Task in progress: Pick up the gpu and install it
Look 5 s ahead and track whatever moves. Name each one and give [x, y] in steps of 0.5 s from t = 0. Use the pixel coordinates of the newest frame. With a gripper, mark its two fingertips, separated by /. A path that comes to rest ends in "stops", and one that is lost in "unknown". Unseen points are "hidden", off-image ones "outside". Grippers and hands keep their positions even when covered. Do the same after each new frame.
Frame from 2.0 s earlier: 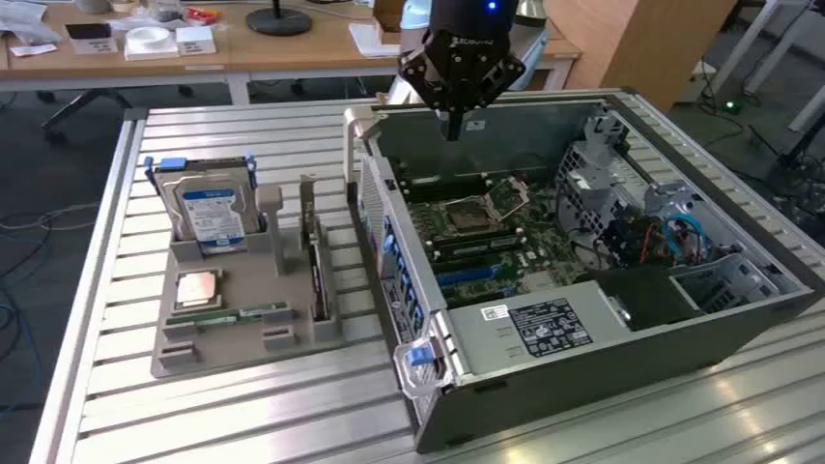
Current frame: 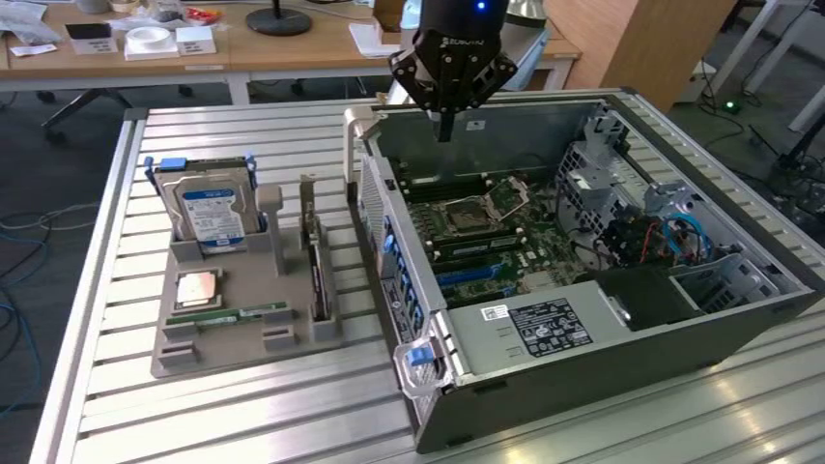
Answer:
black two-finger gripper: [441, 140]/[447, 140] [435, 141]/[442, 141] [430, 142]/[436, 142] [424, 143]/[431, 143] [417, 144]/[423, 144] [410, 144]/[416, 144] [402, 145]/[408, 145] [394, 145]/[401, 145] [387, 146]/[393, 146] [379, 147]/[386, 147] [371, 148]/[377, 148]

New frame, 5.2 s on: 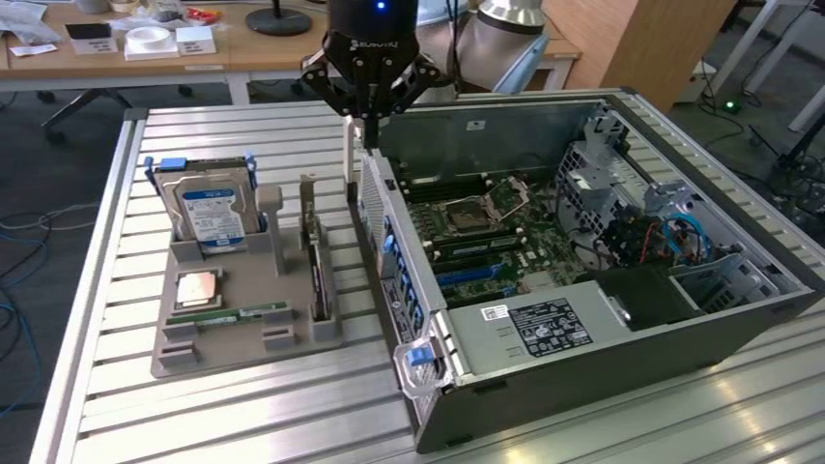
black two-finger gripper: [367, 148]/[374, 148] [359, 149]/[366, 149] [350, 150]/[358, 150] [340, 151]/[348, 151] [329, 152]/[337, 152] [319, 152]/[327, 152] [313, 153]/[320, 153] [306, 153]/[313, 153] [302, 154]/[310, 154] stops

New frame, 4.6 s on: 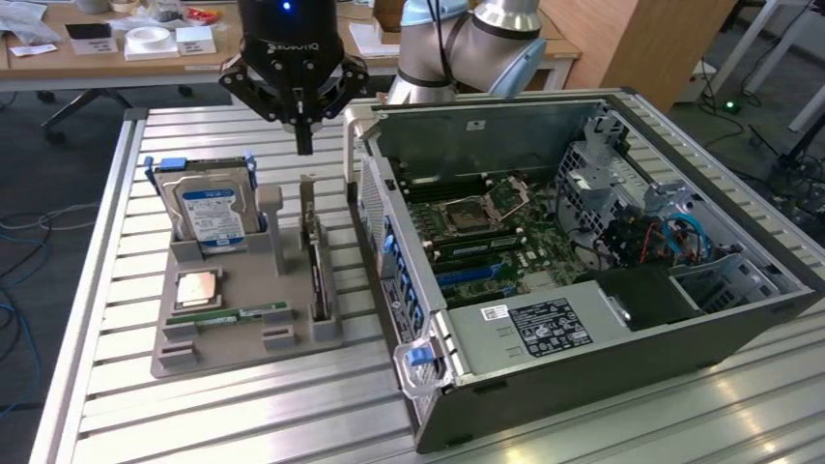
black two-finger gripper: [300, 155]/[308, 155] [300, 159]/[308, 159] [301, 163]/[308, 163] [301, 166]/[309, 166] [301, 170]/[309, 170] [302, 173]/[309, 173] [302, 175]/[309, 175] [301, 176]/[309, 176] [299, 177]/[309, 176] [295, 177]/[313, 176] [291, 177]/[317, 175]

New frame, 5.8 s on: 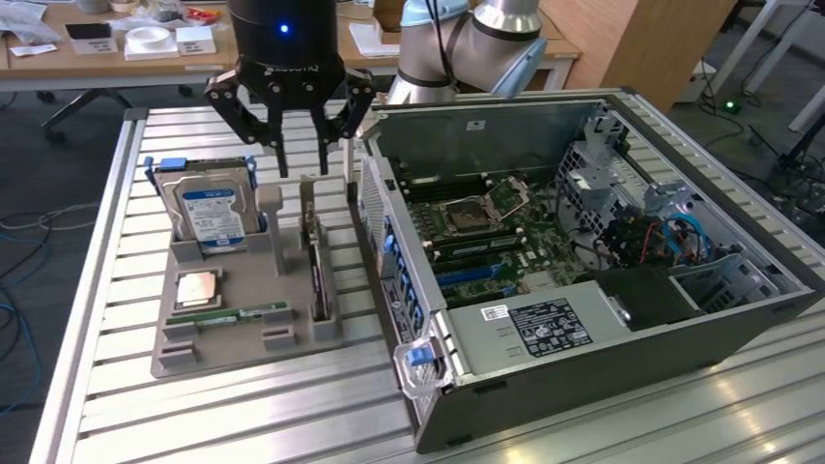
black two-finger gripper: [284, 177]/[324, 174] [283, 177]/[324, 174] [282, 177]/[325, 174] [282, 179]/[325, 175] [283, 185]/[326, 181] [284, 189]/[326, 185] [284, 191]/[326, 188] [285, 194]/[326, 191] [285, 197]/[326, 193] [285, 200]/[326, 196] [286, 205]/[327, 201]

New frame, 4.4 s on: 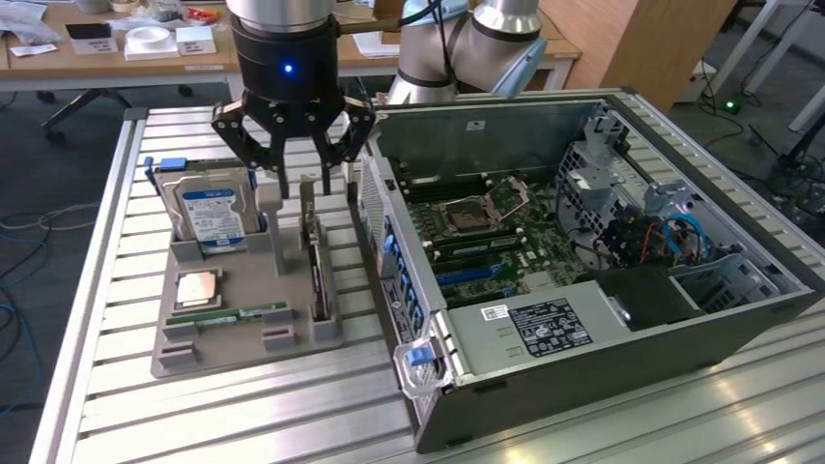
black two-finger gripper: [285, 198]/[326, 195] [286, 204]/[327, 200] [286, 208]/[327, 205] [286, 209]/[327, 205] [286, 209]/[327, 205] [286, 209]/[327, 205] [286, 211]/[327, 207] [287, 216]/[327, 212] [288, 221]/[327, 217] stops

